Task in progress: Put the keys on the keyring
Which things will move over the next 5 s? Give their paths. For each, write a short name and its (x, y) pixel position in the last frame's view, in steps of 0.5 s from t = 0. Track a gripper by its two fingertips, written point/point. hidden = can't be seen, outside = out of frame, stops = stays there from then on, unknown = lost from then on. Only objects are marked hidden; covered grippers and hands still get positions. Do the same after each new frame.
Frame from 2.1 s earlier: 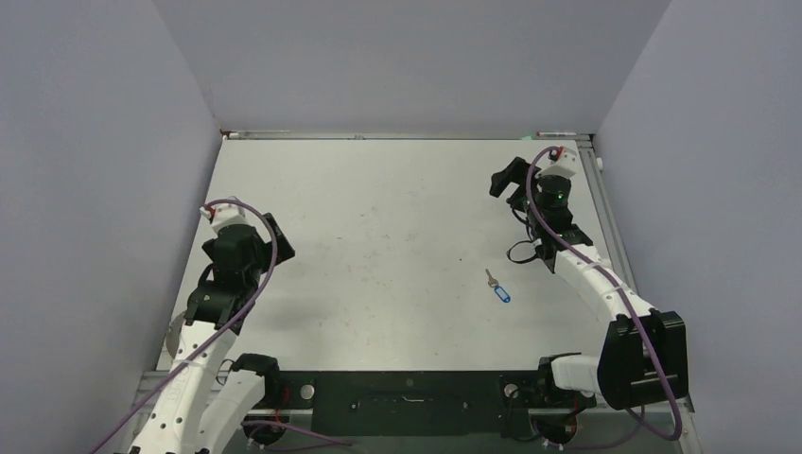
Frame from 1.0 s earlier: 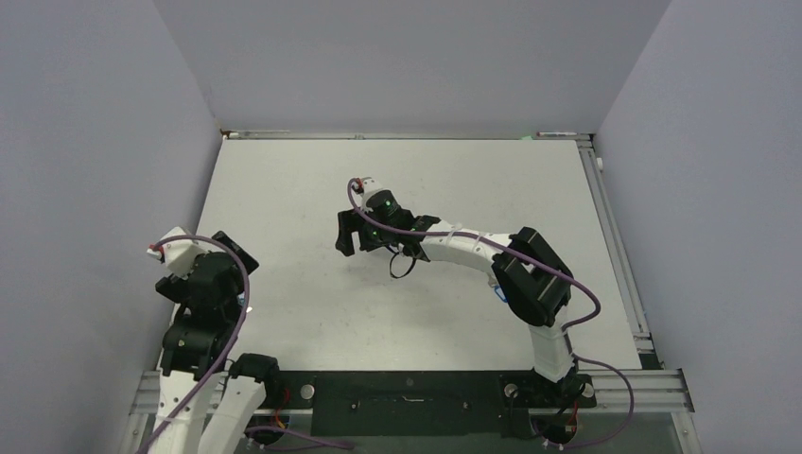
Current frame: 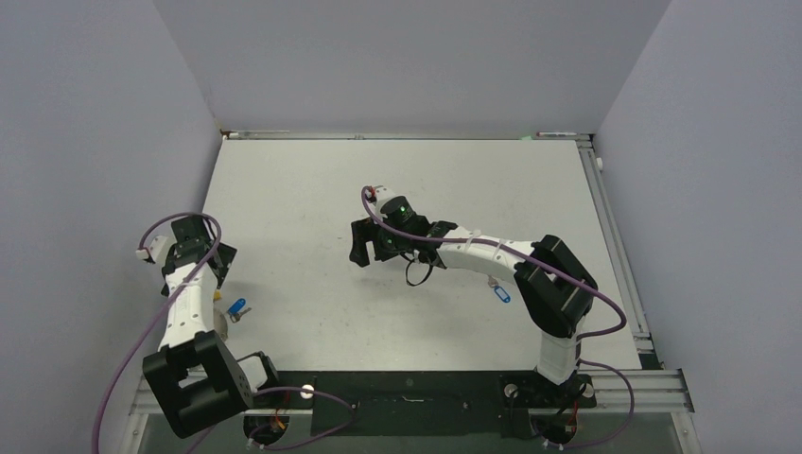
metal ring plate with keyrings and keys: (197, 332) (197, 332) (198, 330) (202, 324) (261, 299) (347, 265) (369, 262) (370, 262) (368, 261) (372, 261) (384, 262)
robot's left gripper: (206, 301)/(224, 265) (207, 313)/(224, 278) (222, 323)/(232, 297) (227, 301)/(227, 298) (298, 281)/(299, 278) (383, 260)/(385, 258) (390, 263)/(417, 239) (305, 233)/(343, 225) (278, 249)/(321, 250) stops
robot's right gripper: (352, 258)/(377, 248) (357, 267)/(382, 255) (359, 268)/(383, 256) (361, 271)/(385, 258) (391, 257)/(418, 247) (442, 239)/(474, 234) (458, 229)/(493, 228) (428, 246)/(458, 245) (359, 270)/(384, 266) (344, 266)/(368, 263) (367, 267)/(392, 263)

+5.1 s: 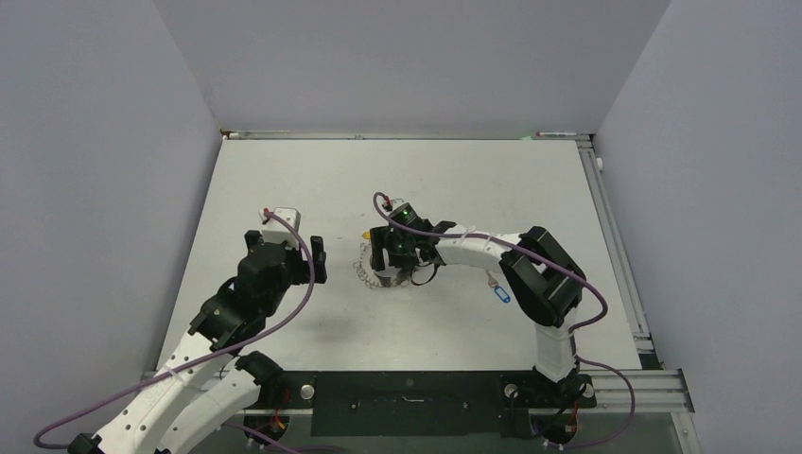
metal ring plate with keyrings and keys: (386, 262) (405, 262) (406, 261) (406, 261) (406, 261) (406, 261) (406, 261) (406, 260) (408, 257) (407, 250) (411, 251)
robot's left gripper: (280, 249)/(323, 253) (282, 249)/(324, 254) (291, 246)/(331, 254) (289, 246)/(330, 253) (285, 246)/(326, 250) (285, 246)/(326, 250) (286, 246)/(326, 250) (286, 246)/(326, 250) (285, 246)/(325, 250) (286, 235)/(326, 242) (296, 222)/(334, 242)
robot's right gripper: (375, 266)/(400, 261) (403, 258)/(429, 251) (435, 264)/(452, 264) (431, 263)/(443, 264) (433, 267)/(440, 268) (434, 267)/(440, 268) (434, 267)/(437, 268) (436, 264)/(439, 264) (437, 251)/(440, 250) (416, 236)/(419, 234) (410, 215)/(413, 212)

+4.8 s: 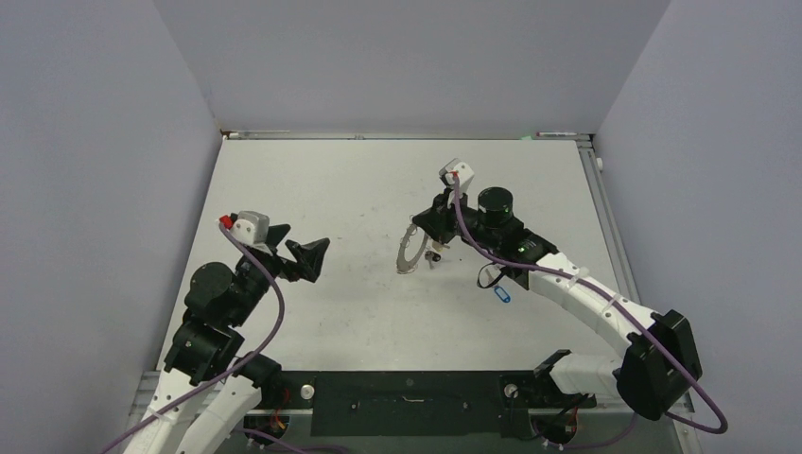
metal ring plate with keyrings and keys: (414, 247) (405, 258) (393, 257) (408, 274) (390, 277) (387, 276) (381, 286) (340, 312) stops
robot's left gripper: (288, 225)/(327, 238) (322, 221)/(345, 252) (352, 227)/(360, 254) (371, 234)/(373, 252) (381, 243)/(382, 252) (382, 246)/(383, 249) (379, 244)/(380, 247) (363, 233)/(367, 237) (282, 232)/(315, 232) (261, 267)/(293, 251) (272, 301)/(292, 280)
robot's right gripper: (413, 219)/(416, 217) (406, 219)/(407, 215) (404, 232)/(404, 227) (398, 245)/(397, 240) (389, 250)/(388, 245) (384, 249)/(383, 244) (385, 257)/(384, 237) (391, 237)/(398, 221) (364, 278)/(375, 265) (338, 278)/(353, 266) (326, 308)/(338, 299)

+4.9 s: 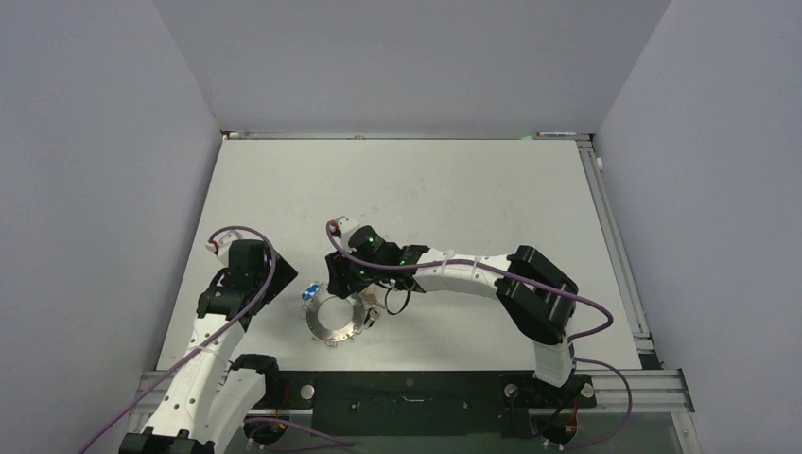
metal ring plate with keyrings and keys: (336, 314) (352, 305) (377, 290) (390, 282) (391, 282) (391, 282) (391, 282) (391, 282) (395, 279) stops
robot's left gripper: (267, 293)/(290, 272) (274, 301)/(291, 282) (285, 293)/(300, 277) (313, 287)/(330, 279) (340, 292)/(359, 292) (349, 290)/(363, 291) (355, 285)/(364, 286) (358, 285)/(364, 286) (365, 281)/(367, 281) (369, 280)/(371, 280) (377, 276)/(379, 275)
robot's right gripper: (330, 291)/(343, 282) (337, 319)/(348, 312) (373, 285)/(384, 280) (394, 277)/(405, 271) (398, 266)/(416, 254) (406, 270)/(425, 258) (406, 271)/(425, 259) (407, 271)/(425, 259) (406, 272)/(424, 260) (403, 274)/(419, 261) (397, 299)/(409, 276)

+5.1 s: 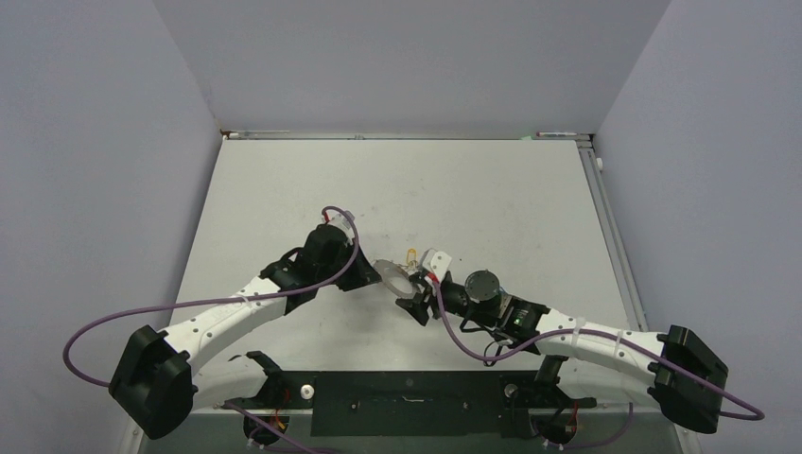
metal ring plate with keyrings and keys: (397, 280) (395, 286) (392, 291) (392, 291) (392, 291) (395, 293) (401, 295) (405, 298) (408, 308) (410, 316) (412, 320)
robot's left gripper: (377, 278)/(379, 277) (381, 276)/(383, 275) (381, 278)/(383, 278) (382, 278)/(384, 278) (384, 281)/(386, 280) (384, 283)/(389, 281) (377, 264)/(395, 263) (365, 246)/(380, 261) (380, 255)/(390, 283) (393, 280)/(394, 305) (401, 300)/(401, 303)
robot's right gripper: (397, 300)/(409, 277) (389, 298)/(401, 275) (386, 287)/(395, 271) (383, 280)/(387, 271) (382, 284)/(386, 276) (383, 284)/(385, 280) (392, 289)/(393, 285) (395, 276)/(396, 272) (395, 284)/(396, 280) (399, 299)/(398, 295) (401, 307)/(401, 303)

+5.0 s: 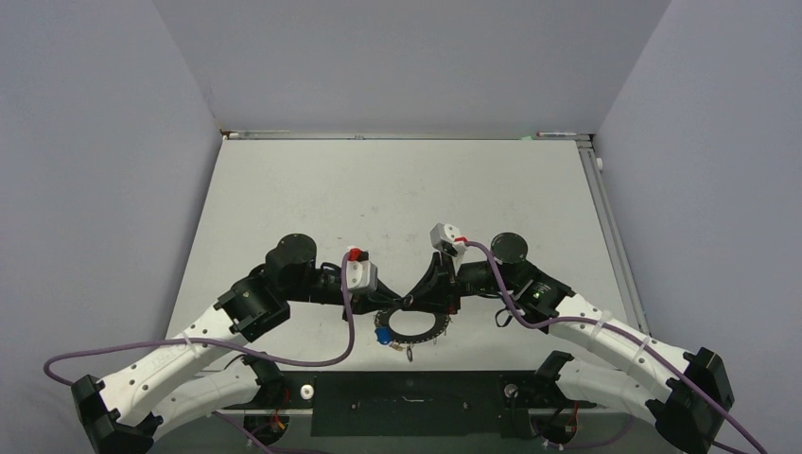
metal ring plate with keyrings and keys: (412, 320) (403, 323) (403, 321) (406, 322) (406, 320) (407, 310) (401, 293) (400, 291) (400, 293) (400, 293) (385, 300)
robot's left gripper: (401, 300)/(401, 303) (397, 302)/(396, 306) (394, 298)/(393, 302) (396, 296)/(396, 299) (396, 294)/(396, 299) (381, 263)/(390, 305) (367, 261)/(381, 291) (372, 254)/(385, 284) (380, 260)/(387, 278) (384, 266)/(387, 275) (386, 278)/(387, 282)
robot's right gripper: (401, 307)/(401, 303) (409, 318)/(406, 299) (410, 305)/(410, 281) (404, 304)/(404, 276) (394, 306)/(393, 301) (394, 300)/(394, 294) (397, 276)/(398, 271) (396, 275)/(397, 269) (395, 277)/(397, 272) (394, 278)/(396, 273) (391, 292)/(394, 272)

